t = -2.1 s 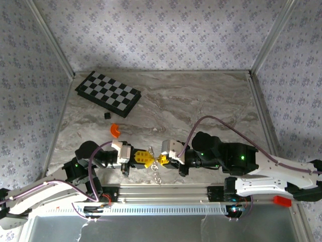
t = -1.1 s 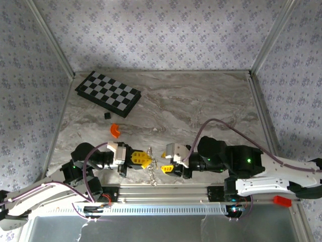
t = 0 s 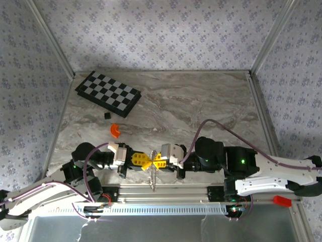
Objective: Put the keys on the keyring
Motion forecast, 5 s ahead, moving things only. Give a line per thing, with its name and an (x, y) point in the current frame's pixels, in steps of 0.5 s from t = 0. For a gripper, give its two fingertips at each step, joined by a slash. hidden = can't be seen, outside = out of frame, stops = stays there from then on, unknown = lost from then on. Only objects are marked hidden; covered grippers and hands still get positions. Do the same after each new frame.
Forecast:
metal disc with keyrings: (153, 170) (156, 166) (156, 163) (154, 163) (153, 164) (155, 165) (156, 166) (155, 165) (154, 164) (155, 164) (153, 163)
robot's left gripper: (153, 160)/(153, 160) (150, 152)/(151, 157) (150, 151)/(151, 157) (154, 151)/(155, 156) (155, 154)/(155, 154) (155, 156)/(155, 156) (154, 156)/(154, 156) (154, 156)/(154, 156) (153, 154)/(153, 157) (151, 151)/(151, 156) (151, 151)/(152, 155)
robot's right gripper: (154, 163)/(154, 160) (156, 158)/(156, 158) (157, 155)/(157, 155) (157, 156)/(157, 156) (157, 155)/(157, 155) (156, 158)/(157, 153) (157, 160)/(157, 155) (155, 160)/(156, 156) (156, 157)/(156, 157) stops

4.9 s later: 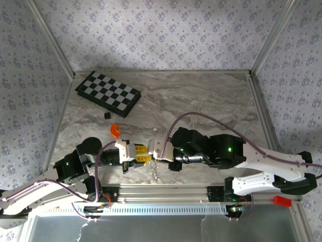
metal disc with keyrings: (153, 163) (152, 164) (153, 163) (153, 162) (153, 164) (152, 164) (150, 166) (149, 172) stops
yellow-headed key: (147, 161) (148, 161) (148, 161) (147, 161) (146, 161) (146, 162) (146, 164) (146, 169) (145, 170) (143, 170) (142, 168)
robot's left gripper: (151, 151)/(152, 156) (152, 154)/(152, 154) (153, 155)/(153, 155) (152, 154)/(152, 154) (151, 156)/(151, 156) (151, 156)/(151, 156) (152, 158)/(152, 158) (152, 163)/(152, 163) (151, 166)/(151, 166) (149, 165)/(149, 165) (148, 162)/(148, 162)
robot's right gripper: (155, 156)/(155, 156) (155, 156)/(155, 156) (154, 157)/(154, 153) (157, 158)/(157, 153) (157, 158)/(157, 153) (156, 157)/(156, 157) (156, 160)/(156, 160) (155, 164)/(155, 164) (154, 168)/(154, 168) (158, 176)/(157, 166) (153, 176)/(153, 166)

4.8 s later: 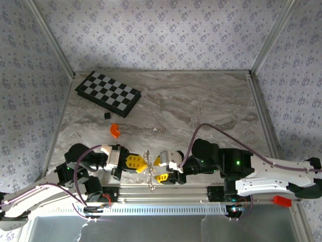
metal disc with keyrings: (149, 171) (149, 171) (149, 172) (150, 171) (150, 170) (151, 169) (151, 169) (149, 168) (150, 157) (156, 145) (161, 134)
yellow-headed key: (142, 169) (142, 168) (142, 168) (144, 168) (145, 167) (146, 166) (145, 165) (143, 164) (154, 151) (161, 138) (168, 127)
robot's left gripper: (148, 163)/(148, 163) (149, 162)/(149, 162) (149, 162)/(149, 163) (149, 163)/(149, 163) (153, 163)/(153, 163) (151, 161)/(151, 161) (151, 161)/(151, 161) (148, 157)/(148, 159) (138, 147)/(142, 158) (134, 139)/(143, 159) (135, 137)/(145, 156)
robot's right gripper: (155, 177)/(154, 166) (151, 175)/(151, 166) (150, 171)/(150, 167) (153, 168)/(153, 167) (154, 166)/(154, 166) (156, 163)/(156, 162) (156, 161)/(156, 160) (156, 159)/(156, 159) (157, 151)/(157, 150) (162, 135)/(162, 135) (165, 124)/(166, 124)

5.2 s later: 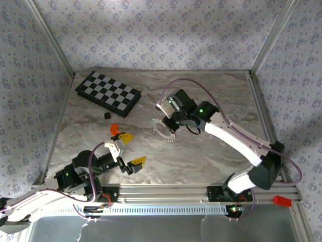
metal disc with keyrings: (164, 130) (156, 120) (150, 116) (148, 114) (151, 116) (153, 118) (153, 124) (154, 130) (154, 135) stops
yellow-headed key: (170, 123) (162, 114) (155, 108) (152, 107) (154, 112) (158, 119) (161, 130) (163, 142) (165, 152) stops
robot's left gripper: (135, 137)/(146, 156) (131, 135)/(144, 151) (127, 136)/(141, 151) (123, 136)/(138, 151) (123, 136)/(138, 151) (123, 136)/(137, 151) (122, 136)/(136, 150) (120, 135)/(135, 150) stops
robot's right gripper: (165, 122)/(165, 121) (160, 113)/(161, 113) (154, 107)/(154, 106) (151, 106)/(151, 106) (153, 112)/(153, 112) (156, 115)/(156, 115) (161, 134)/(161, 134) (163, 146)/(163, 146) (166, 152)/(166, 152) (167, 154)/(168, 153) (166, 155)/(171, 152)

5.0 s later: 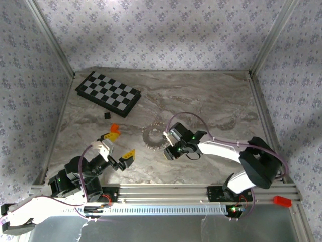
robot's left gripper: (119, 135)/(134, 149) (112, 135)/(130, 146) (99, 136)/(119, 142) (90, 135)/(111, 137) (92, 133)/(113, 136) (80, 137)/(100, 133) (80, 134)/(98, 129) (82, 128)/(100, 123) (85, 121)/(103, 117) (86, 117)/(103, 114) (87, 117)/(104, 114)
robot's right gripper: (166, 155)/(171, 152) (172, 148)/(181, 141) (189, 143)/(201, 137) (197, 136)/(215, 132) (214, 130)/(234, 131) (221, 129)/(242, 133) (220, 130)/(239, 133) (216, 122)/(234, 123) (217, 117)/(235, 119) (218, 114)/(236, 116) (218, 115)/(235, 117)

